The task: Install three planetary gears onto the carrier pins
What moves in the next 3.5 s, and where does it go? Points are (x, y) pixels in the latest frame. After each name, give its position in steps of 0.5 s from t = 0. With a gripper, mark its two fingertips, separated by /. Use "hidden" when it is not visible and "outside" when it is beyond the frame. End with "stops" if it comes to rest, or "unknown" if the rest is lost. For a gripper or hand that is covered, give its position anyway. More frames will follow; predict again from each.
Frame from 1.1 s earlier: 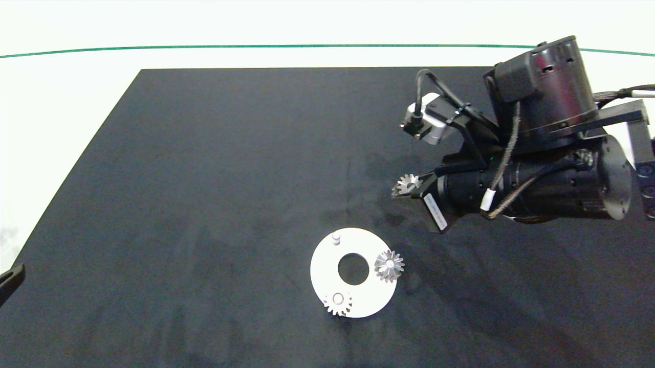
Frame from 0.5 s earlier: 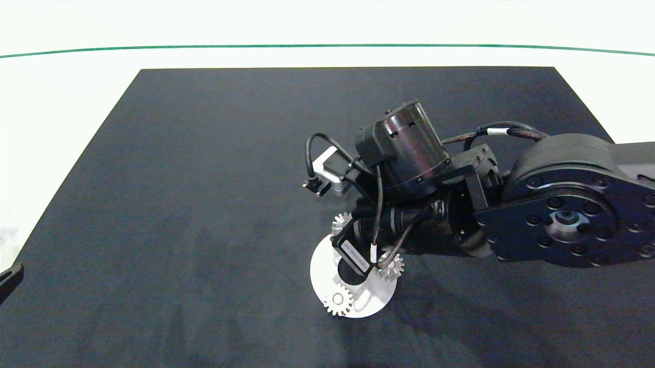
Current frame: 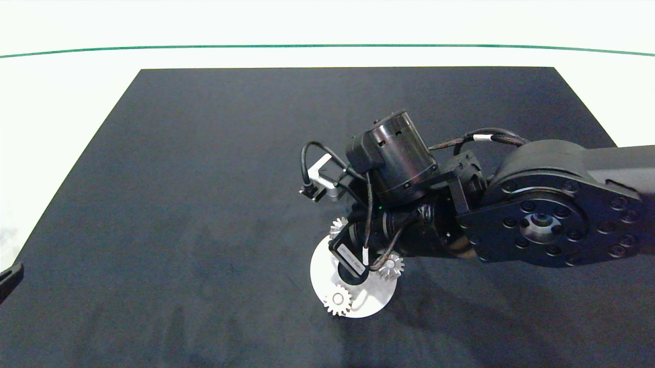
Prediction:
robot's left gripper: outside/(16, 274) outside/(14, 272) outside/(13, 271) outside/(12, 269) outside/(12, 269) outside/(9, 267) outside/(6, 263) outside/(3, 268)
robot's right gripper: (340, 230)/(343, 227) (337, 229)/(339, 226) (337, 230)/(339, 227) (333, 229)/(335, 227) (332, 230)/(334, 228) (313, 253)/(351, 209) (313, 251)/(351, 207) (331, 226)/(374, 182)

